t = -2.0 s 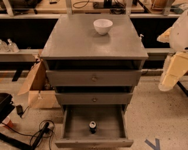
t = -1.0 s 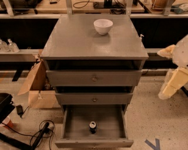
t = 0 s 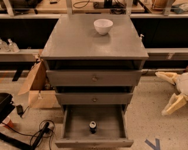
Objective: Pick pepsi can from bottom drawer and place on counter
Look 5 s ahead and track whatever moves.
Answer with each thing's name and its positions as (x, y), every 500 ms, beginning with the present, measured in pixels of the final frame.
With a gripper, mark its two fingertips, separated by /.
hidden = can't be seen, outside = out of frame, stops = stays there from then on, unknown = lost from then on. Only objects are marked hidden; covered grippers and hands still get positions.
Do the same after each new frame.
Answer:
robot gripper: (156, 74)/(163, 114) (150, 74)/(154, 112) (139, 79)/(141, 111) (132, 85)/(131, 114) (126, 92)/(125, 121) (121, 100)/(119, 127) (112, 108)/(109, 136) (106, 111)/(102, 137) (103, 112)/(98, 135) (100, 112)/(94, 135) (97, 114)/(92, 137)

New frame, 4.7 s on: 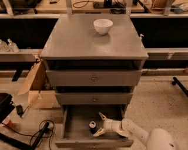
blue pepsi can: (93, 127) (93, 127) (93, 127) (93, 125) (98, 122) (104, 119) (111, 115) (122, 95) (131, 75) (134, 68) (136, 59)
robot gripper: (99, 113)/(93, 136) (96, 115)/(91, 137) (93, 118)/(90, 137) (93, 119)/(89, 130) (97, 116)/(94, 125) (104, 112)/(101, 122) (111, 107)/(108, 118) (122, 87)/(119, 97) (132, 66)/(127, 76) (135, 59)/(130, 70) (136, 48)/(132, 59)

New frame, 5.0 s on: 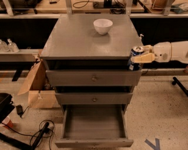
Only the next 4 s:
blue pepsi can: (136, 59) (129, 38) (113, 25) (96, 25) (83, 28) (73, 32) (69, 33) stops
robot gripper: (136, 48)/(132, 59) (129, 28)/(123, 38) (114, 16)/(108, 25) (96, 16)/(90, 25) (82, 19)/(77, 27) (72, 23)/(66, 31) (68, 25)/(62, 33) stops

